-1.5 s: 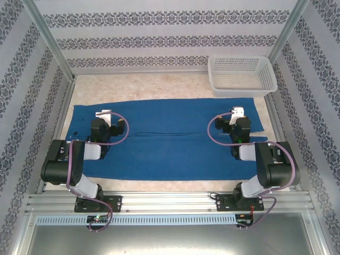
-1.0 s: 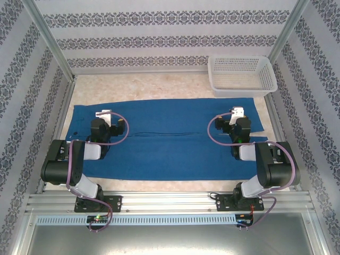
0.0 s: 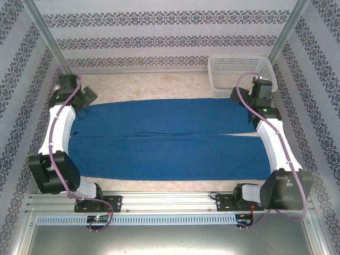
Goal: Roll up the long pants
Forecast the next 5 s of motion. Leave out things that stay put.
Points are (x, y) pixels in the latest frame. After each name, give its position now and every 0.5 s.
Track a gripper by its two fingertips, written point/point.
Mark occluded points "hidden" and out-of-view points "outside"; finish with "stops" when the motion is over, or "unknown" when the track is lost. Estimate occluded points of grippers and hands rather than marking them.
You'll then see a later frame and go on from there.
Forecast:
robot's left gripper: (75, 109)/(91, 96) (71, 161)/(79, 141) (68, 183)/(72, 163) (67, 180)/(69, 161) (69, 174)/(70, 165) (68, 166)/(68, 166) (68, 161)/(68, 161) (69, 160)/(69, 160) (69, 157)/(69, 157) (69, 154)/(69, 154) (68, 153)/(68, 153)
robot's right gripper: (237, 92)/(256, 99) (245, 98)/(263, 108) (244, 99)/(260, 109) (244, 100)/(261, 112) (250, 109)/(266, 122) (259, 138)/(268, 157) (243, 158)/(245, 176) (246, 159)/(250, 177) (250, 128)/(269, 139) (235, 125)/(236, 125) (237, 116)/(237, 116)

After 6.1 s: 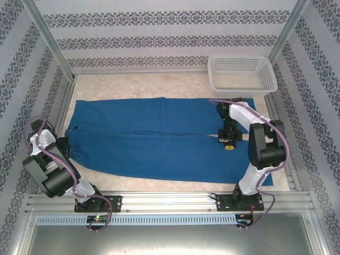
blue long pants: (169, 139) (169, 139) (170, 138) (170, 137) (170, 137) (170, 137) (170, 137) (170, 136) (169, 133) stops
robot's right gripper: (229, 149)/(230, 149) (226, 150)/(227, 150) (228, 141)/(229, 141) (231, 131)/(231, 131) (234, 124)/(234, 124) (235, 152)/(235, 152) (235, 153)/(235, 153) (234, 152)/(234, 152) (234, 144)/(235, 144) (233, 133)/(234, 133) (251, 134)/(264, 150)

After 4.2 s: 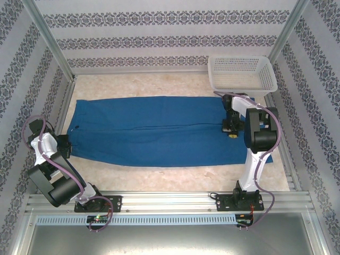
blue long pants: (169, 131) (169, 132) (168, 132) (168, 132) (168, 132) (168, 132) (168, 131) (167, 128) (166, 131) (164, 137) (162, 134)
robot's left gripper: (70, 149)/(70, 149) (70, 149)/(70, 149) (71, 148)/(71, 148) (71, 147)/(71, 147) (70, 145)/(70, 145) (69, 144)/(69, 144) (68, 145)/(68, 145) (69, 145)/(69, 145) (69, 150)/(69, 150) (72, 161)/(72, 161) (68, 154)/(68, 154)
robot's right gripper: (234, 137)/(234, 137) (230, 129)/(244, 133) (257, 150)/(264, 168) (253, 159)/(258, 176) (254, 160)/(259, 175) (254, 161)/(259, 174) (255, 161)/(259, 168) (257, 154)/(257, 154) (255, 144)/(255, 144) (261, 152)/(261, 153) (265, 137)/(265, 137)

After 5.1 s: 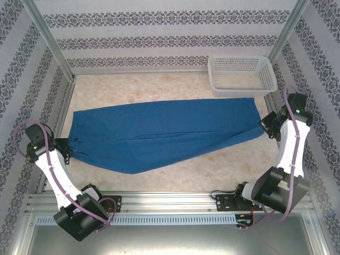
blue long pants: (161, 133) (167, 124) (165, 122) (164, 121) (165, 121) (165, 121) (165, 121) (166, 123) (166, 127) (167, 133) (167, 133)
robot's left gripper: (67, 152)/(67, 152) (61, 136)/(61, 136) (60, 123)/(60, 123) (66, 114)/(66, 114) (58, 117)/(61, 99) (73, 114)/(73, 114) (90, 124)/(90, 124) (89, 123)/(89, 123) (91, 129)/(91, 129) (80, 140)/(80, 140) (74, 122)/(79, 103)
robot's right gripper: (265, 130)/(266, 130) (263, 114)/(263, 114) (256, 102)/(257, 103) (256, 96)/(256, 96) (253, 92)/(266, 102) (237, 92)/(237, 93) (219, 114)/(220, 114) (219, 123)/(219, 123) (221, 133)/(222, 133) (224, 138)/(228, 138) (255, 111)/(273, 118)

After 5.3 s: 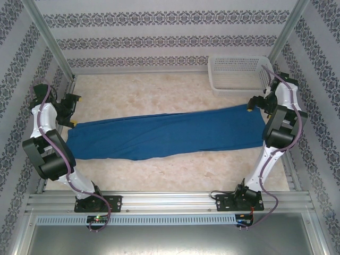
blue long pants: (167, 133) (167, 133) (167, 133) (167, 133) (167, 133) (167, 133) (171, 132) (183, 129) (196, 131) (183, 131) (174, 131)
robot's left gripper: (76, 120)/(80, 102) (79, 122)/(83, 104) (79, 122)/(83, 104) (79, 122)/(83, 104) (79, 121)/(82, 103) (78, 121)/(82, 103) (80, 115)/(81, 110) (81, 114)/(81, 112) (79, 111)/(79, 109) stops
robot's right gripper: (251, 111)/(267, 118) (256, 119)/(272, 126) (251, 125)/(265, 130) (256, 117)/(273, 120) (254, 119)/(268, 123) (253, 121)/(261, 123) (249, 123)/(250, 123) (280, 101)/(281, 102) (290, 104)/(291, 104) (227, 88)/(228, 89) (168, 93)/(169, 93)

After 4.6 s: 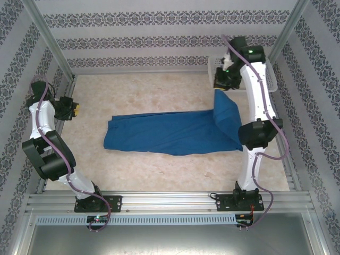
blue long pants: (180, 131) (172, 131) (165, 130) (157, 130) (155, 132) (155, 133) (155, 132) (155, 130) (152, 121) stops
robot's left gripper: (78, 110)/(78, 108) (78, 111)/(79, 109) (78, 111)/(79, 109) (78, 111)/(79, 109) (76, 119)/(81, 101) (105, 111)/(105, 111) (137, 124)/(137, 124) (143, 110)/(143, 110) (157, 97)/(157, 96) (124, 86)/(135, 72) (130, 112)/(130, 112)
robot's right gripper: (216, 88)/(217, 89) (158, 96)/(159, 97) (134, 103)/(135, 104) (128, 107)/(129, 107) (112, 115)/(126, 122) (172, 102)/(173, 102) (187, 119)/(187, 119) (186, 136)/(186, 135) (159, 151)/(159, 151) (160, 123)/(173, 117) (160, 149)/(168, 136)

